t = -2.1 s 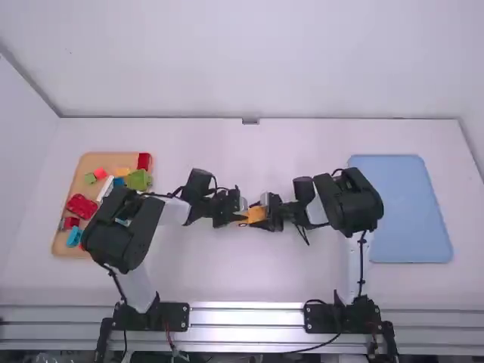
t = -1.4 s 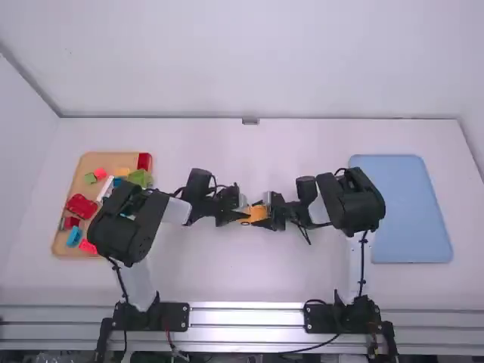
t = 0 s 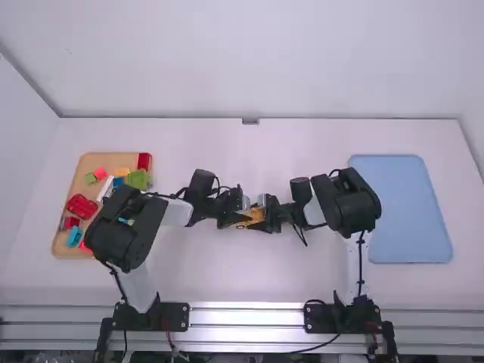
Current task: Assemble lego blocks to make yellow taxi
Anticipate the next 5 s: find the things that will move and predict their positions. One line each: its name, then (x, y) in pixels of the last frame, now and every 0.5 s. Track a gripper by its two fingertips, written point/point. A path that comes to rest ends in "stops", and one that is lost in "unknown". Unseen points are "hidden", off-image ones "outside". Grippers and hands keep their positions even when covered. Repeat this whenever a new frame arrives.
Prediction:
robot's left gripper: (250, 210)/(251, 217) (247, 210)/(248, 219) (244, 195)/(248, 215) (243, 215)/(243, 215) (240, 217)/(240, 217) (243, 215)/(243, 215) (219, 169)/(233, 197) (187, 174)/(214, 192) (165, 162)/(198, 174) (125, 183)/(161, 177) (81, 208)/(111, 186)
robot's right gripper: (248, 225)/(248, 210) (247, 225)/(247, 210) (247, 225)/(247, 210) (247, 225)/(247, 210) (246, 226)/(246, 211) (247, 225)/(247, 210) (249, 220)/(250, 205) (251, 222)/(253, 197) (259, 204)/(266, 175) (223, 194)/(228, 161) (183, 180)/(186, 147)

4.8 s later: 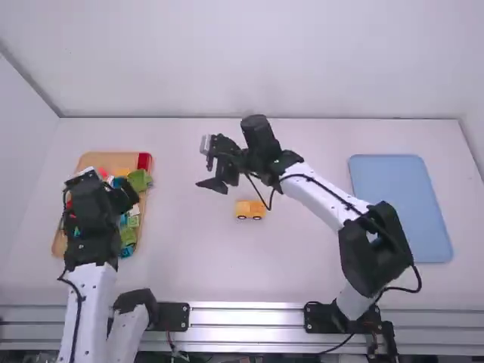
robot's left gripper: (90, 199)/(123, 181) (75, 211)/(101, 185) (85, 197)/(110, 176) (86, 169)/(114, 153) (99, 163)/(124, 151) (104, 156)/(130, 156) (106, 152)/(123, 169) (106, 166)/(115, 180) (112, 162)/(123, 175) (115, 167)/(124, 181) (118, 171)/(125, 182)
robot's right gripper: (196, 183)/(200, 151) (178, 184)/(180, 153) (183, 181)/(186, 150) (191, 174)/(195, 144) (199, 173)/(204, 145) (201, 175)/(205, 147) (203, 172)/(208, 144) (200, 173)/(204, 144) (197, 174)/(201, 145) (194, 177)/(197, 148) (192, 178)/(196, 149)

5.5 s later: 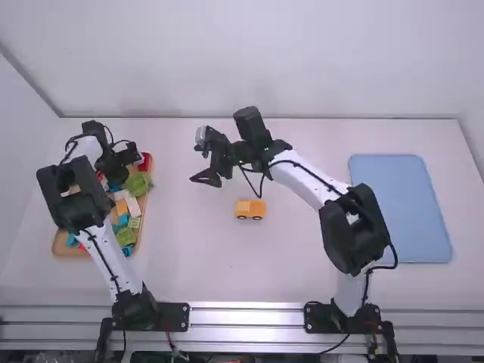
yellow lego block: hidden hidden (127, 152) (171, 149) (216, 146) (233, 145) (233, 146) (232, 146) (233, 145) (232, 140) (248, 160)
robot's left gripper: (121, 173)/(125, 180) (121, 171)/(126, 176) (126, 152)/(131, 159) (195, 139)/(197, 150) (237, 143)/(240, 153) (240, 147)/(241, 157) (236, 144)/(239, 154) (236, 142)/(239, 153) (237, 143)/(240, 153) (236, 135)/(242, 160) (230, 147)/(244, 170)
robot's right gripper: (191, 179)/(195, 149) (193, 177)/(196, 148) (202, 170)/(207, 142) (229, 163)/(224, 132) (246, 165)/(239, 132) (245, 171)/(237, 133) (238, 156)/(232, 128) (235, 155)/(230, 135) (234, 152)/(231, 139) (232, 147)/(230, 138) (249, 138)/(254, 132)

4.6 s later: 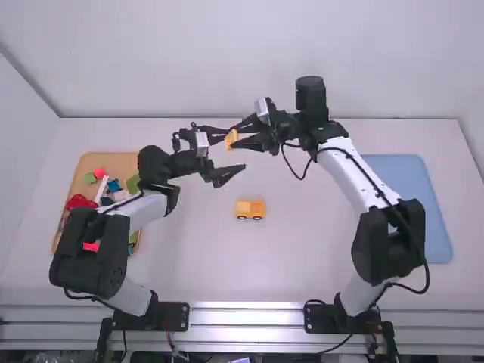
yellow lego block: (231, 139) (252, 165) (273, 191) (285, 207) (284, 208) stops
robot's left gripper: (235, 132)/(244, 165) (229, 146)/(243, 169) (226, 144)/(242, 167) (219, 145)/(238, 165) (219, 144)/(238, 164) (219, 144)/(238, 164) (219, 144)/(238, 164) (211, 153)/(233, 169) (224, 175)/(235, 201) (238, 182)/(238, 213) (244, 191)/(242, 222)
robot's right gripper: (232, 143)/(230, 134) (256, 154)/(262, 149) (283, 203)/(291, 202) (283, 201)/(290, 205) (285, 209)/(288, 216) (286, 198)/(291, 222) (287, 192)/(299, 216) (292, 141)/(323, 144) (282, 171)/(284, 147) (282, 193)/(282, 168) (282, 223)/(281, 199)

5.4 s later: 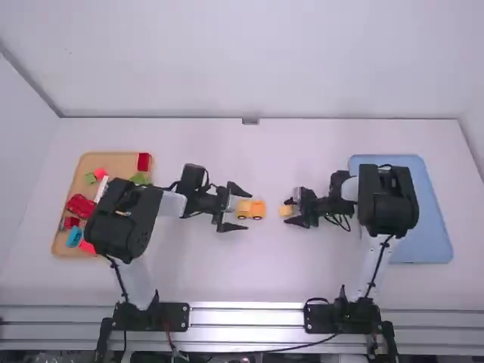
yellow lego block: (286, 211) (285, 212) (281, 211) (268, 202) (258, 200) (260, 193) (259, 203) stops
robot's left gripper: (251, 197)/(247, 227) (249, 194)/(248, 223) (249, 198)/(249, 225) (252, 201)/(252, 216) stops
robot's right gripper: (284, 221)/(285, 204) (286, 217)/(286, 209) (283, 215)/(282, 208) (261, 207)/(259, 200) (258, 204)/(257, 197) (260, 202)/(260, 195) (259, 209)/(259, 201) (259, 207)/(259, 200) (259, 210)/(259, 196) (260, 204)/(260, 204) (259, 203)/(259, 203)

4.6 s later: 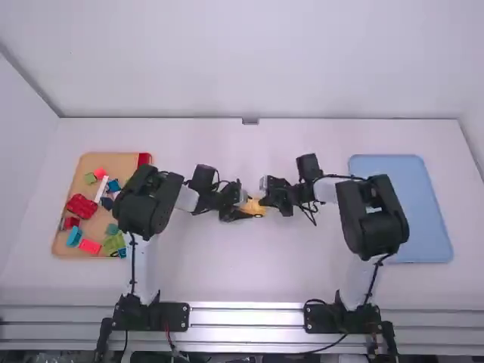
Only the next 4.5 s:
robot's left gripper: (252, 200)/(252, 216) (251, 199)/(251, 215) (253, 196)/(253, 223) (203, 165)/(224, 188) (100, 185)/(138, 173) (58, 218)/(89, 189) (58, 199)/(87, 173) (87, 194)/(117, 178) (99, 217)/(129, 205) (110, 207)/(127, 202)
robot's right gripper: (259, 203)/(259, 203) (258, 203)/(259, 200) (269, 193)/(273, 165) (250, 188)/(253, 158) (208, 186)/(211, 155) (177, 180)/(177, 147) (173, 175)/(174, 142) (174, 172)/(177, 140) (177, 165)/(185, 134) (177, 165)/(185, 134)

